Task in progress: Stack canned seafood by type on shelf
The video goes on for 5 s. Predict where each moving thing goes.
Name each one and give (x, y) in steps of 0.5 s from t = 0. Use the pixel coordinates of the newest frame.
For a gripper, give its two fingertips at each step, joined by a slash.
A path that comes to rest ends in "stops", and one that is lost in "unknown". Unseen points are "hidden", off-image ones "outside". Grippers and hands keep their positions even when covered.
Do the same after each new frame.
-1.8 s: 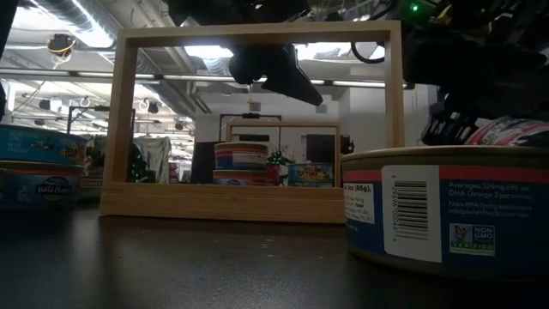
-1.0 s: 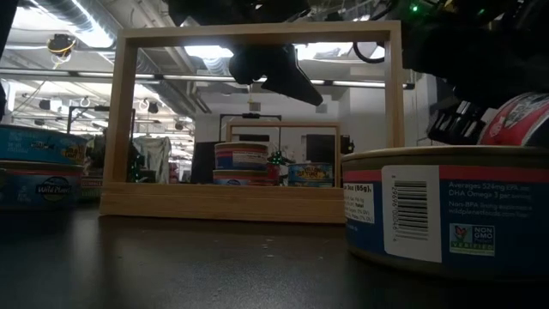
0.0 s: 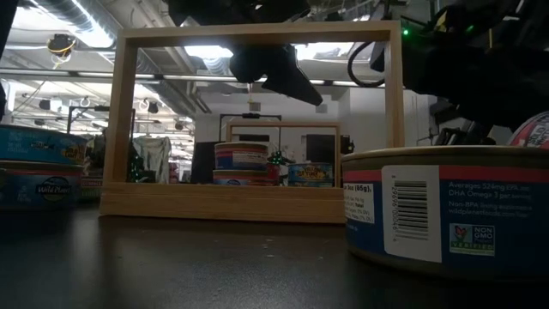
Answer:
red labeled can: (547, 149) (546, 149) (533, 151) (514, 154) (508, 154) (505, 153) (501, 153) (500, 153) (498, 153) (496, 153) (439, 137)
left gripper: (318, 106)/(322, 100) (318, 106)/(322, 100) (318, 106)/(322, 100) (318, 106)/(322, 100) (318, 106)/(322, 100) (318, 106)/(322, 100) (318, 106)/(322, 100) (318, 106)/(322, 100) (318, 106)/(322, 100) (319, 105)/(323, 99) (325, 96)/(329, 90)
right gripper: (433, 163)/(480, 167) (439, 166)/(483, 169) (435, 167)/(478, 170) (419, 165)/(462, 169) (423, 161)/(468, 167) (456, 160)/(500, 165) (489, 159)/(532, 163) (487, 157)/(527, 160) (486, 155)/(522, 158) (482, 153)/(516, 154) (420, 137)/(431, 144)

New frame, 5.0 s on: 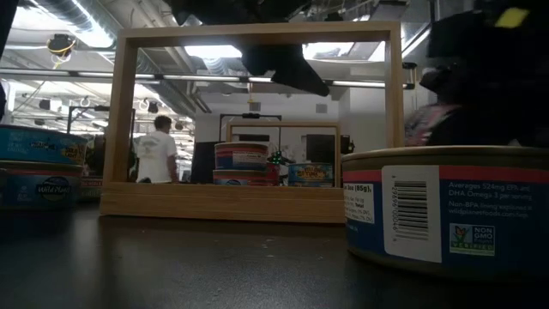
red labeled can: (439, 137) (374, 127) (348, 110) (322, 93) (317, 94) (287, 121) (260, 142) (258, 143) (258, 144) stops
left gripper: (325, 96)/(329, 90) (329, 94)/(332, 88) (325, 96)/(328, 89) (321, 97)/(324, 89) (316, 99)/(319, 91) (287, 127)/(288, 113) (262, 146)/(265, 134) (258, 148)/(261, 136) (254, 148)/(260, 137) (251, 149)/(259, 138) (247, 151)/(258, 141)
right gripper: (420, 137)/(431, 144) (373, 129)/(390, 133) (352, 114)/(362, 121) (330, 99)/(335, 110) (333, 96)/(337, 108) (358, 88)/(362, 94) (376, 101)/(380, 104) stops

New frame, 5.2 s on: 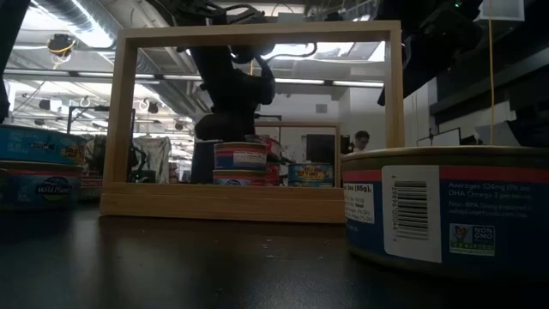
red labeled can: (258, 149) (258, 150) (258, 152) (248, 152) (235, 153) stops
light blue tuna can: (31, 145) (31, 145) (31, 145) (31, 145) (31, 145) (31, 145) (31, 145) (32, 145) (34, 144) (40, 136) (78, 121)
wooden shelf: (253, 129) (253, 129) (253, 129) (242, 123) (228, 117) stops
left gripper: (246, 152)/(257, 142) (248, 136)/(253, 124) (235, 104)/(239, 97) (170, 82)/(176, 78) (91, 64)/(100, 60) (48, 78)/(67, 76) (13, 119)/(46, 116) (9, 151)/(50, 146) (14, 147)/(47, 144) (27, 132)/(50, 130) (68, 110)/(81, 107)
right gripper: (377, 103)/(383, 106) (379, 104)/(384, 106) (379, 104)/(384, 107) (380, 104)/(391, 106) (380, 105)/(399, 105) stops

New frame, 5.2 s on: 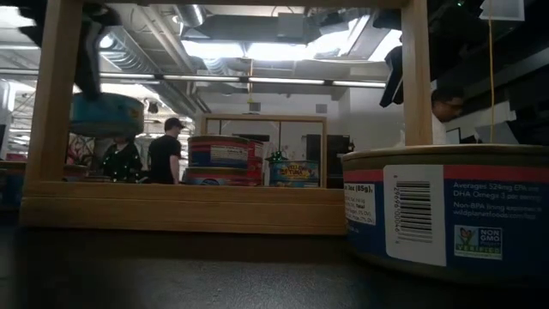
light blue tuna can: (99, 116) (160, 103) (206, 108) (252, 114) (298, 119) (296, 145) (295, 150) stops
left gripper: (89, 101)/(99, 98) (152, 91)/(159, 87) (198, 97)/(203, 93) (243, 104)/(248, 99) (289, 110)/(293, 105) (289, 136)/(292, 130) (287, 143)/(291, 137) (286, 142)/(292, 135) (288, 134)/(295, 126) (291, 124)/(297, 116) (292, 118)/(298, 110)
right gripper: (380, 105)/(399, 105) (380, 105)/(398, 105) (379, 104)/(396, 104) (378, 103)/(395, 102) (377, 102)/(393, 101) (376, 101)/(392, 100) (376, 101)/(392, 100) (376, 101)/(392, 100) (402, 125)/(420, 127) (420, 156)/(444, 159) (420, 177)/(450, 179)

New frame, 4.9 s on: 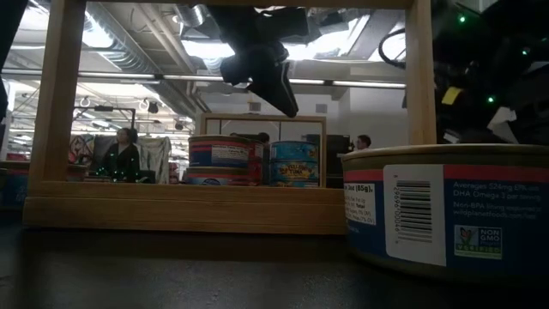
pink and blue salmon can: hidden hidden hidden hidden hidden (364, 172) (346, 157) (305, 170) (297, 176) (293, 181) (293, 183)
left gripper: (292, 118)/(298, 110) (292, 118)/(298, 110) (292, 118)/(298, 110) (292, 117)/(298, 110) (291, 107)/(297, 100) (291, 90)/(296, 85) (290, 87)/(295, 82) (290, 85)/(296, 79) (276, 69)/(282, 65) (213, 69)/(218, 65) (134, 99)/(141, 96)
right gripper: (420, 176)/(450, 179) (418, 180)/(448, 181) (416, 184)/(446, 184) (413, 183)/(433, 184) (395, 174)/(407, 177) (360, 153)/(367, 156) (345, 130)/(350, 136) (306, 145)/(310, 151) (298, 155)/(302, 161) (294, 156)/(298, 166) (293, 153)/(299, 167)

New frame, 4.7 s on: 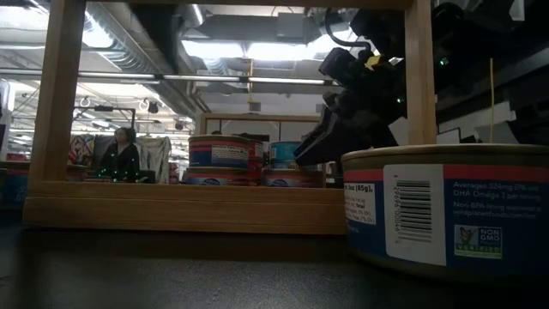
green labeled can: (86, 190) (86, 190) (86, 190) (86, 190) (87, 189) (95, 184) (109, 170) (138, 162) (160, 155) (180, 156) (181, 162)
left gripper: (174, 74)/(179, 69) (107, 116)/(115, 114) (84, 174)/(96, 170) (75, 185)/(94, 182) (79, 184)/(93, 181) (94, 174)/(102, 170) (111, 153)/(117, 150) (137, 141)/(143, 138) (154, 126)/(161, 123) (170, 124)/(178, 119) (169, 133)/(177, 129)

